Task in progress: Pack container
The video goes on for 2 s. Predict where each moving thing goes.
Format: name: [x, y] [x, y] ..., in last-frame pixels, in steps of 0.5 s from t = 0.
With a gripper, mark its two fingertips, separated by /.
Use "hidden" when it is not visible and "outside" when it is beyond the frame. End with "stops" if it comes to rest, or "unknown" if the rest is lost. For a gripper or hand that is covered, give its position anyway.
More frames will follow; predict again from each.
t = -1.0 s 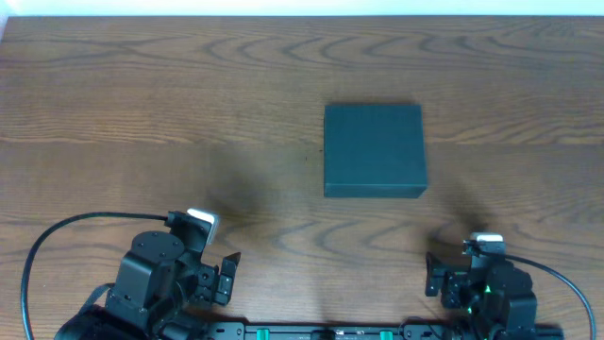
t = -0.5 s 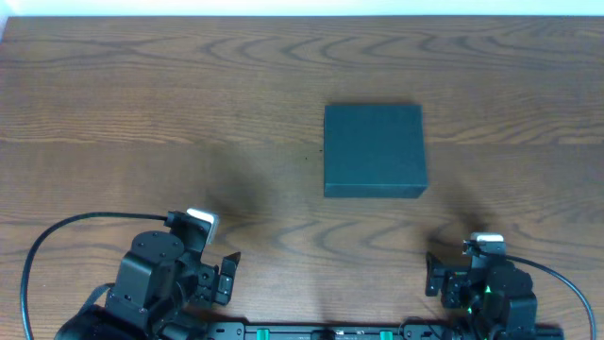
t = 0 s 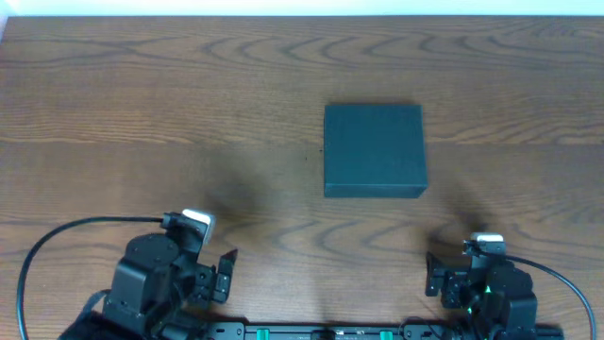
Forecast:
robot's left gripper: [185, 237]/[235, 254] [175, 247]/[223, 255] [178, 254]/[224, 261] stops

